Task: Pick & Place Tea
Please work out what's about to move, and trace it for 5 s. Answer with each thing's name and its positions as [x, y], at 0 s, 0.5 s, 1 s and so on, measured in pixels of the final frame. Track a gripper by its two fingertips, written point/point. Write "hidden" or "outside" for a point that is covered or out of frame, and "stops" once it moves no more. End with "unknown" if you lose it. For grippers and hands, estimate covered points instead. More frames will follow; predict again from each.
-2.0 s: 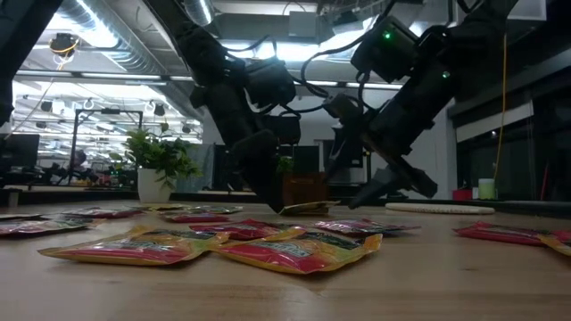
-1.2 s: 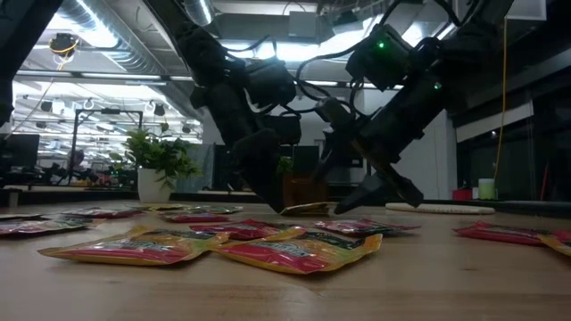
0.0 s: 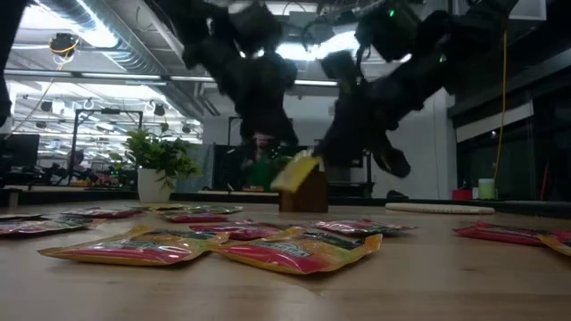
yellow tea packet: [295, 173] [298, 81] [306, 28] [311, 26] [316, 24] [314, 17] [310, 8] [305, 4] [298, 1] hidden hidden
robot's left gripper: [295, 141]/[296, 140] [290, 61]/[290, 60] [285, 35]/[285, 32] [294, 9]/outside [296, 7]/outside [296, 14]/outside [295, 17]/outside [295, 8]/[294, 3] outside outside outside
robot's right gripper: [313, 157]/[314, 157] [322, 74]/[322, 74] [331, 29]/[331, 29] outside [339, 22]/[339, 22] [337, 14]/[337, 14] [332, 2]/[332, 2] [326, 5]/[326, 5] outside outside outside

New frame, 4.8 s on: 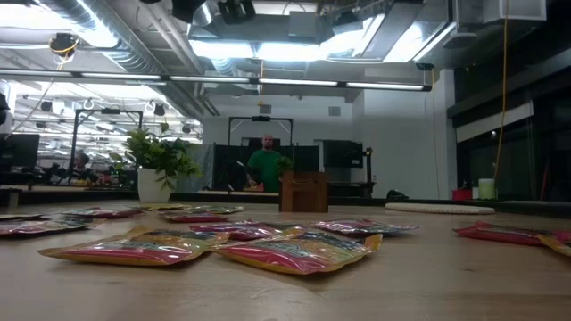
yellow tea packet: hidden hidden hidden hidden hidden hidden hidden hidden hidden [290, 34] [302, 73]
robot's right gripper: outside outside outside outside outside outside outside outside outside [299, 11]/[299, 11] [310, 66]/[310, 66]

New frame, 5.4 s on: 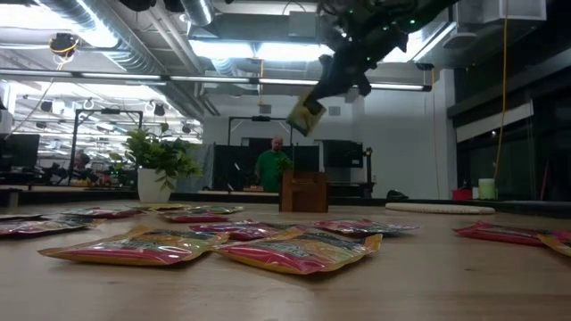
yellow tea packet: [306, 115] [310, 140] [311, 156] [310, 159] [310, 166] [307, 164] [299, 148] [294, 115] [295, 103] [294, 76] [289, 23]
robot's right gripper: [310, 103]/[310, 103] [310, 129]/[310, 129] [309, 142]/[309, 142] [309, 147]/[309, 147] [309, 158]/[309, 158] [305, 156]/[305, 156] [294, 134]/[294, 134] [299, 104]/[299, 104] [301, 95]/[301, 95] [294, 68]/[294, 68] outside

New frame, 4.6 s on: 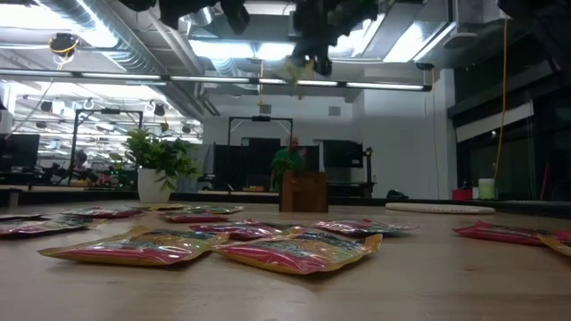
yellow tea packet: [294, 70] [287, 11] [289, 9] [291, 12] [290, 12] [289, 11] [291, 7] hidden hidden hidden hidden
robot's left gripper: outside outside outside [272, 6]/outside [276, 6]/outside [277, 19]/outside [275, 12]/[275, 12] outside outside outside outside
robot's right gripper: [292, 56]/[292, 56] outside outside outside outside outside outside outside outside outside outside

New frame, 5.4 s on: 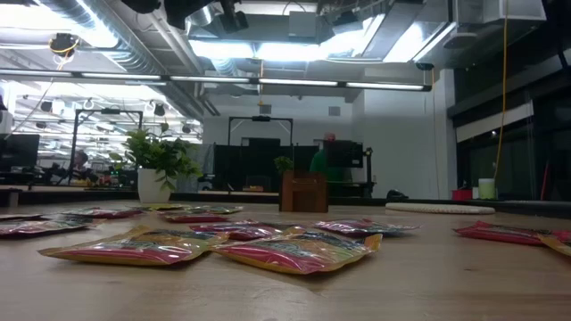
yellow tea packet: hidden hidden [295, 15] [297, 55] [302, 87] [298, 61] [293, 36] [298, 16] [292, 8] [286, 3] [280, 2]
robot's left gripper: outside outside outside outside outside outside [273, 15]/[270, 8] outside outside [274, 8]/[272, 25] [273, 3]/[272, 21]
robot's right gripper: outside outside [314, 19]/[314, 19] [314, 58]/[314, 58] [318, 99]/[318, 99] [313, 85]/[313, 85] [306, 45]/[306, 46] [319, 13]/[319, 13] outside/[310, 0] outside outside

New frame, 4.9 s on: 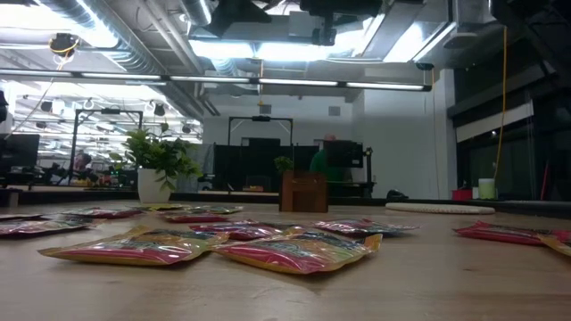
yellow tea packet: [281, 2] [277, 1] [269, 3] [275, 7] [282, 10] [295, 19] [307, 31] [310, 33] [312, 43] [314, 56] [317, 69]
robot's left gripper: [273, 3]/[272, 21] [273, 5]/[272, 16] [270, 4]/[270, 4] [270, 11]/[270, 11] [277, 17]/[277, 17] [292, 24]/[292, 24] [302, 38]/[302, 38] [302, 38]/[302, 38] [303, 36]/[303, 36] [296, 44]/[301, 37] [284, 61]/[292, 50]
robot's right gripper: outside outside outside outside outside/[321, 12] [321, 5]/[315, 8] [318, 5]/[311, 7] [313, 18]/[306, 20] [311, 30]/[311, 30] [315, 39]/[315, 39] [322, 57]/[322, 57]

